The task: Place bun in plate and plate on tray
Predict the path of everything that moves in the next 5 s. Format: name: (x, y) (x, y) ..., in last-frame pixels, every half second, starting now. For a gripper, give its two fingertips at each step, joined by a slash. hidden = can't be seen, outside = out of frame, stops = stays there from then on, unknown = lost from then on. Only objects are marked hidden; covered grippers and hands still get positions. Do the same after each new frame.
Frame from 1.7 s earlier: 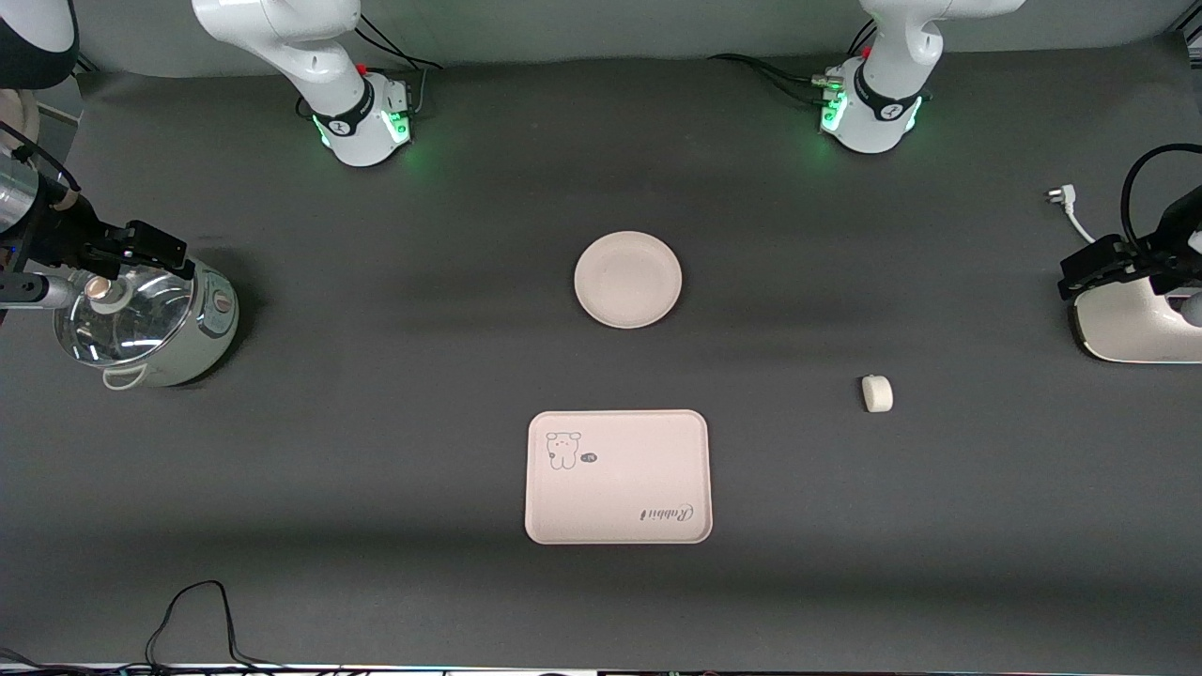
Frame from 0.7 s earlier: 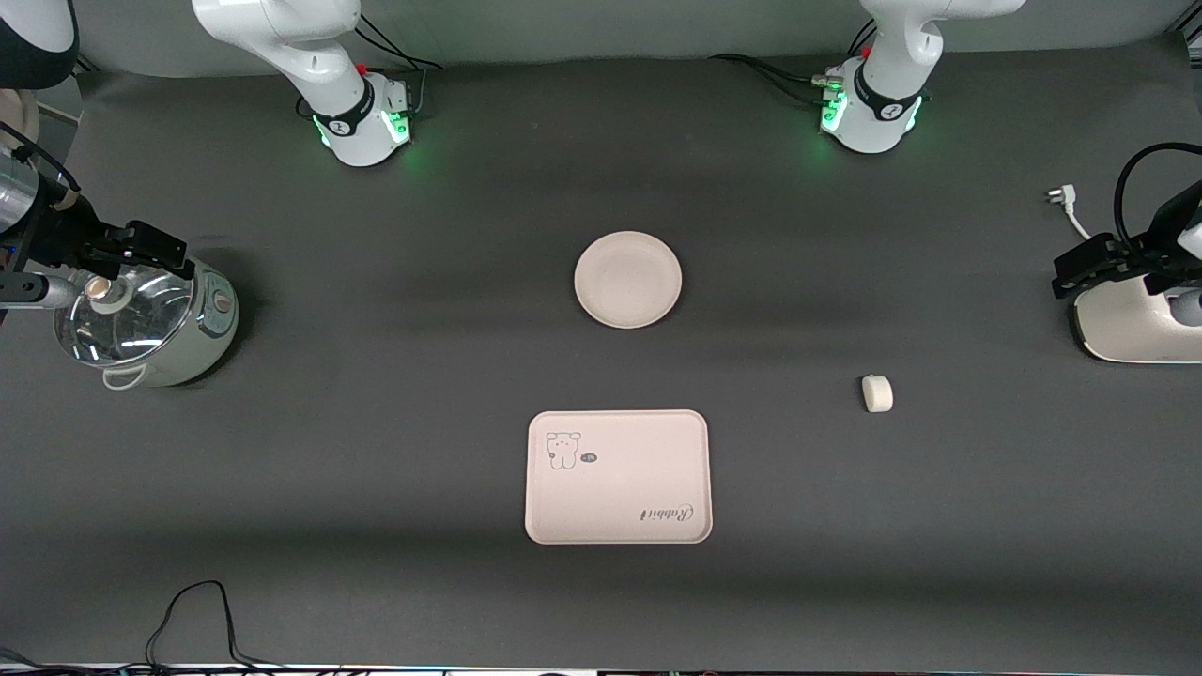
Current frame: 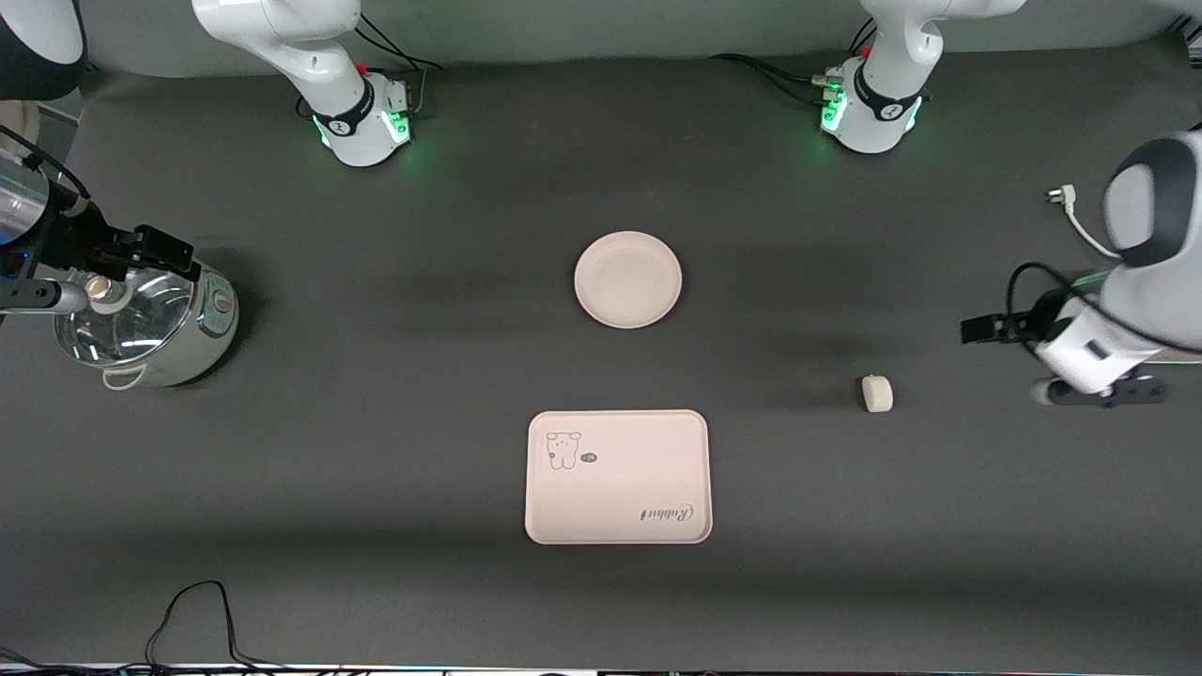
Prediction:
small white bun: (877, 392) (877, 392) (877, 392) (879, 391) (908, 366) (982, 286) (982, 235) hidden hidden hidden hidden
robot's left gripper: (964, 337)/(1029, 335) (866, 372)/(920, 372) (855, 396)/(905, 397) (868, 398)/(892, 399) (898, 379)/(907, 379) (999, 281)/(1012, 281) (928, 250)/(943, 249) (695, 290)/(708, 287) (640, 291)/(652, 287) (624, 289)/(649, 279) (625, 309)/(669, 290)
robot's right gripper: (129, 275)/(196, 275) (137, 280)/(204, 280) (138, 279)/(205, 280) (150, 278)/(217, 276) (163, 278)/(228, 275) (184, 278)/(247, 272) (240, 299)/(295, 288) (305, 306)/(359, 292) (356, 316)/(408, 300) (388, 319)/(439, 302) (423, 317)/(473, 298)

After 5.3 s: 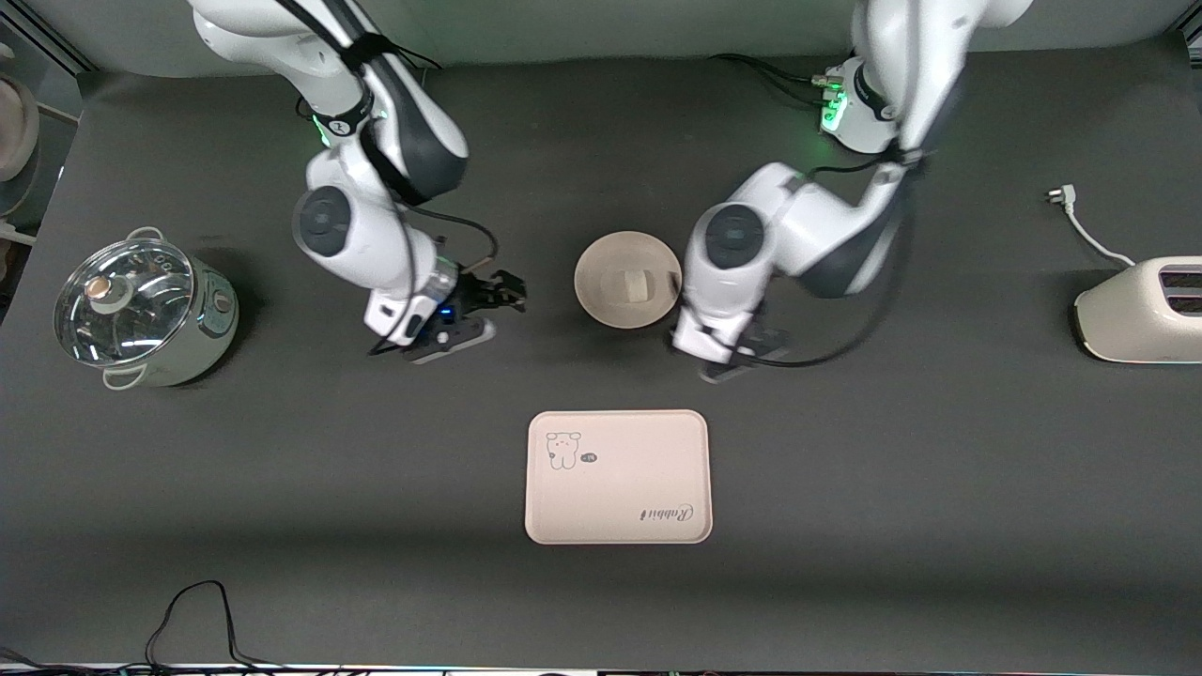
small white bun: (635, 285) (635, 285) (635, 289) (636, 294) (636, 300) (632, 320) (629, 354) (628, 416) (627, 477) (627, 486) (628, 490)
round white plate: (627, 280) (627, 280) (628, 283) (630, 287) (631, 293) (626, 310) (623, 343) (623, 405) (622, 468) stops
robot's left gripper: (685, 348)/(734, 325) (871, 381)/(929, 356) (975, 359)/(1042, 338) (1031, 321)/(1106, 307) (1055, 307)/(1133, 294) (1055, 308)/(1134, 296) (1066, 312)/(1146, 300) (1060, 321)/(1140, 309) (1076, 327)/(1157, 314) (1133, 327)/outside (1067, 314)/(1146, 300)
robot's right gripper: (470, 325)/(519, 307) (541, 314)/(588, 303) (553, 302)/(598, 293) (564, 300)/(590, 295) (579, 298)/(582, 297) (577, 303)/(580, 303) (560, 337)/(563, 337) (551, 402)/(554, 402) (561, 461)/(563, 461) stops

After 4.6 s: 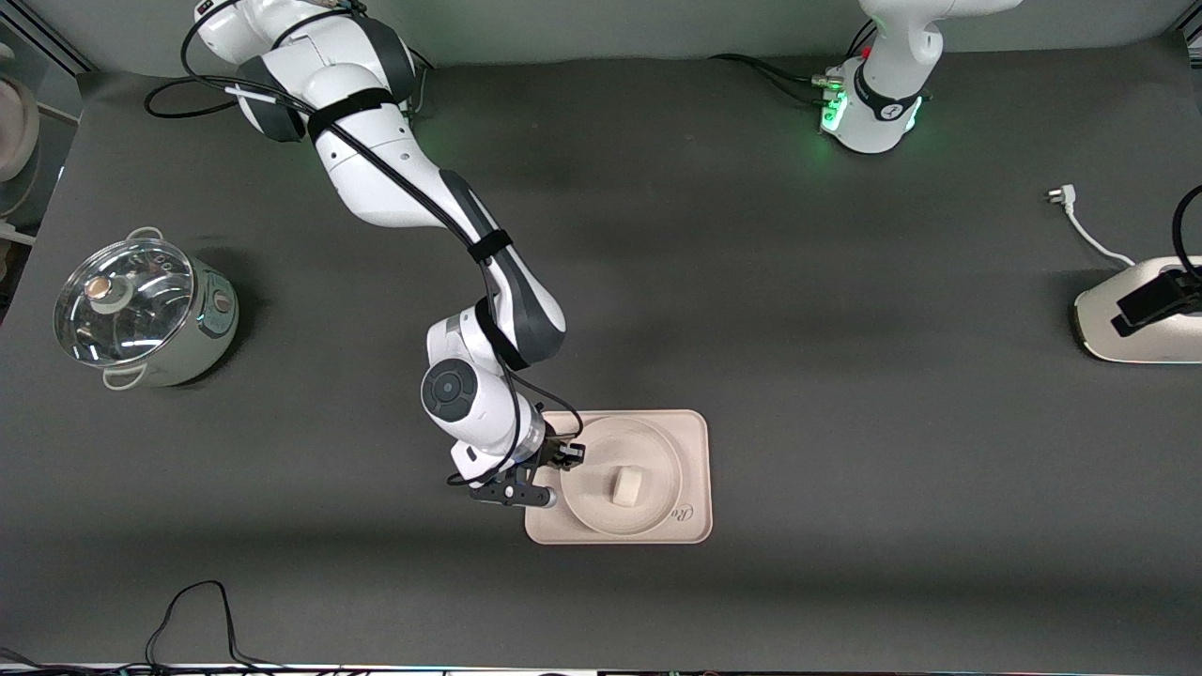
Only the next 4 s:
robot's left gripper: (1122, 328)/outside (1049, 315)/(1127, 302) (1015, 310)/(1090, 300) (1013, 310)/(1088, 300) (1012, 311)/(1088, 300) (1014, 311)/(1089, 300) stops
robot's right gripper: (564, 465)/(566, 465) (562, 468)/(569, 469) (545, 467)/(587, 471) (535, 464)/(587, 468) (379, 404)/(438, 412) (182, 352)/(246, 361) (134, 339)/(193, 353) (124, 336)/(184, 347) (109, 314)/(167, 324)

